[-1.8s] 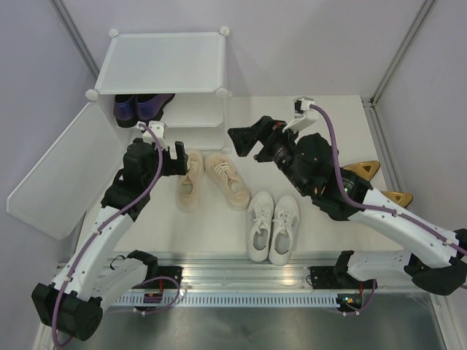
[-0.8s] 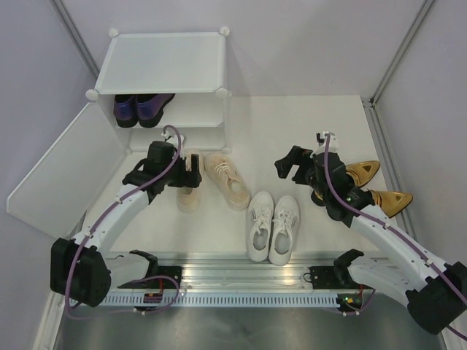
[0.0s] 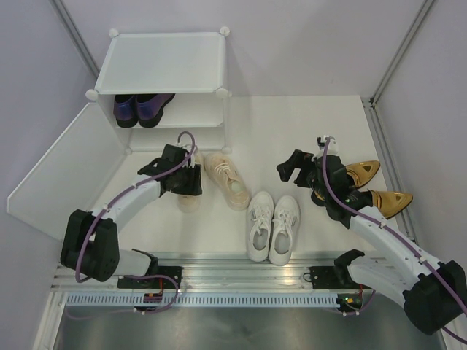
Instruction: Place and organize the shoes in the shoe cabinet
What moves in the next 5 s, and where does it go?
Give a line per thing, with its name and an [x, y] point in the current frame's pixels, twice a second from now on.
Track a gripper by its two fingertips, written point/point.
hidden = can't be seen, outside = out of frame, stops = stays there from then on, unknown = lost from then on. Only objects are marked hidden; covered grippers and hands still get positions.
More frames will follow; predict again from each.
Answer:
beige sneaker: [190, 181] [191, 182] [185, 178] [178, 162] [176, 144] [179, 130] [182, 117] [182, 112] [181, 110] [180, 111] [179, 113]
robot's left gripper: [189, 191]/[201, 192] [198, 196]/[198, 196] [191, 188]/[191, 188] [185, 176]/[185, 176] [187, 160]/[187, 160] [192, 142]/[192, 142] [187, 128]/[187, 128] [186, 123]/[187, 124] [182, 121]/[194, 128] [178, 121]/[198, 130] [177, 119]/[199, 127]

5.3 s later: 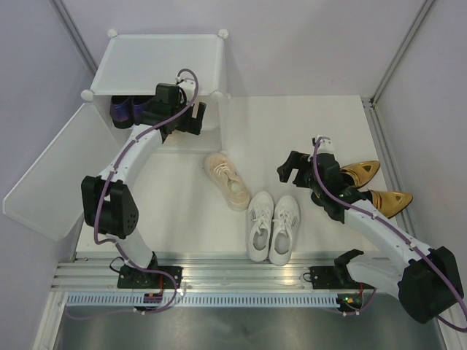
beige sneaker: [177, 115] [172, 121] [170, 124] [170, 125] [170, 125] [170, 125] [171, 124] [172, 123] [174, 120] stops
robot's left gripper: [178, 119]/[200, 125] [176, 121]/[199, 126] [176, 121]/[198, 126] [173, 116]/[196, 120] [172, 115]/[196, 120] [163, 110]/[189, 115] [148, 134]/[175, 138] [147, 148]/[174, 151] [149, 149]/[175, 152] [152, 151]/[178, 154] [155, 146]/[180, 148]
robot's right gripper: [279, 169]/[301, 172] [279, 169]/[301, 173] [277, 171]/[299, 174] [276, 171]/[298, 173] [276, 171]/[297, 173] [274, 169]/[295, 171] [241, 159]/[256, 154] [210, 141]/[225, 135] [214, 128]/[226, 124] [219, 136]/[234, 130] [226, 146]/[241, 141]

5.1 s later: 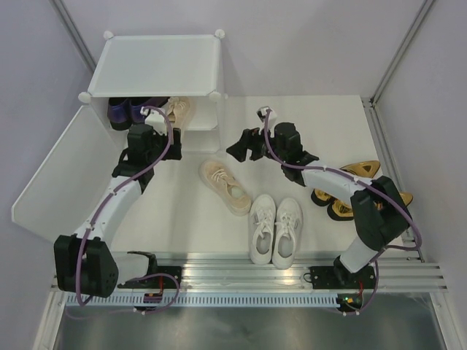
beige sneaker: [176, 117] [176, 117] [177, 115] [179, 107] [180, 102] [179, 100] stops
robot's left gripper: [156, 142]/[180, 144] [160, 139]/[179, 141] [160, 137]/[180, 139] [164, 124]/[183, 125] [167, 118]/[185, 118] [169, 120]/[187, 119] [167, 120]/[186, 118] stops
robot's right gripper: [228, 150]/[243, 144] [238, 160]/[253, 154] [242, 162]/[257, 157] [243, 164]/[257, 159] [243, 166]/[258, 161] [243, 168]/[257, 164] [243, 169]/[257, 164] [243, 171]/[257, 166] stops

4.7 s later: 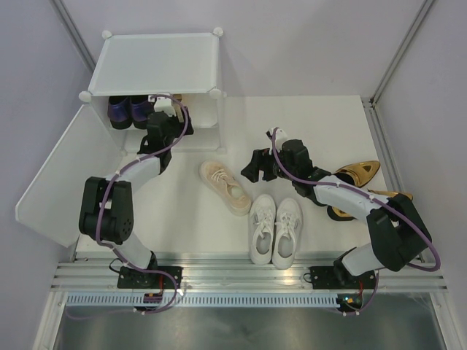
beige sneaker: [225, 187] [225, 187] [225, 187] [225, 187] [225, 187] [224, 187] [223, 187] [221, 187] [213, 190] [206, 194] [208, 195]
robot's left gripper: [166, 120]/[189, 118] [162, 116]/[185, 113] [166, 125]/[182, 123] [170, 122]/[185, 120] [169, 118]/[185, 116] [164, 122]/[185, 118] [143, 124]/[168, 119] [136, 151]/[161, 149] [133, 153]/[160, 151] [145, 152]/[171, 152] [187, 166]/[208, 172]
robot's right gripper: [242, 172]/[258, 167] [243, 173]/[258, 168] [243, 175]/[258, 171] [243, 176]/[258, 172] [243, 177]/[258, 173] [239, 181]/[254, 176] [233, 196]/[248, 189] [230, 195]/[239, 190] [209, 204]/[224, 199] [201, 209]/[215, 203] [246, 189]/[263, 184]

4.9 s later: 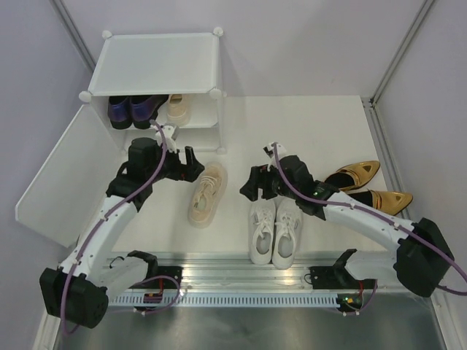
beige sneaker: [208, 195] [208, 195] [208, 195] [210, 195] [210, 189] [201, 172] [196, 152] [198, 130] [198, 116] [200, 112] [203, 112]
robot's left gripper: [182, 162]/[203, 167] [197, 184]/[217, 192] [202, 193]/[217, 200] [207, 196]/[207, 196] [206, 189]/[206, 189] [195, 181]/[195, 181] [191, 150]/[191, 150] [194, 130]/[194, 130] [192, 109]/[192, 109] [197, 109]/[197, 109] [197, 108]/[202, 110]
robot's right gripper: [240, 191]/[257, 186] [260, 187]/[278, 182] [263, 187]/[282, 182] [264, 187]/[283, 182] stops

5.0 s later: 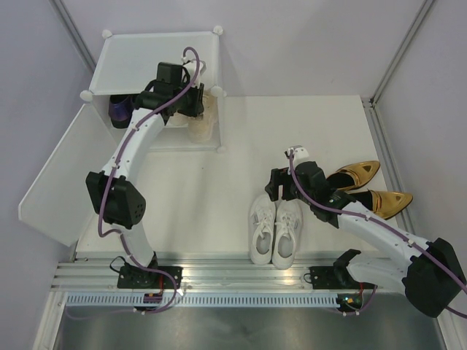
beige sneaker: [203, 112] [201, 112] [201, 112] [202, 111] [202, 110] [204, 104] [205, 99] [205, 100] [204, 101] stops
robot's left gripper: [197, 108]/[202, 110] [192, 107]/[208, 112] [181, 101]/[198, 105] [191, 144]/[194, 144] [196, 143]/[197, 143] [196, 132]/[196, 132] [199, 128]/[199, 128] [201, 130]/[203, 130] [199, 131]/[205, 131] [198, 125]/[202, 125] [200, 122]/[201, 123]
robot's right gripper: [266, 188]/[285, 183] [266, 188]/[285, 183] [266, 188]/[285, 183] [265, 189]/[283, 184] [264, 189]/[283, 184] [264, 189]/[283, 184] [264, 190]/[283, 185] [264, 188]/[281, 183] [238, 136]/[253, 131] [215, 120]/[229, 114] [213, 110]/[222, 106]

